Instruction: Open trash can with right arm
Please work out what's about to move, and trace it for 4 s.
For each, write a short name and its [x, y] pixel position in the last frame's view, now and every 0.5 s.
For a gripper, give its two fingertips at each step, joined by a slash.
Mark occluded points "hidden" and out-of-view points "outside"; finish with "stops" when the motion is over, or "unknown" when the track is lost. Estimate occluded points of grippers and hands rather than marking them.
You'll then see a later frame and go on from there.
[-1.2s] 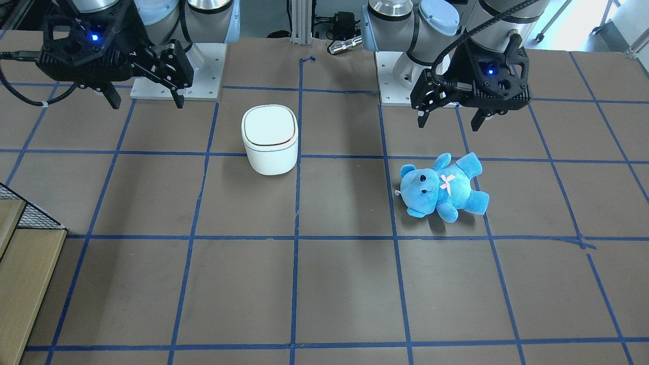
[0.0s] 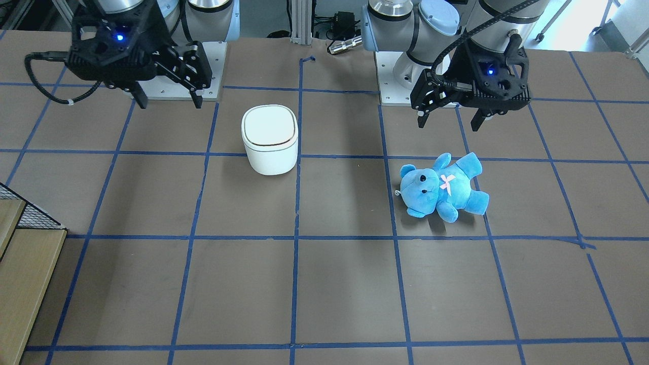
white trash can lid: [270, 124] [270, 124] [270, 124] [270, 124] [270, 124] [272, 123] [275, 119] [278, 114] [281, 111]
robot's right gripper: [199, 104]/[146, 103] [249, 107]/[228, 106] [266, 110]/[266, 110] [264, 120]/[264, 120] [265, 126]/[264, 126] [266, 127]/[266, 126] [276, 104]/[249, 102] [221, 106]/[169, 102] [181, 108]/[127, 105]

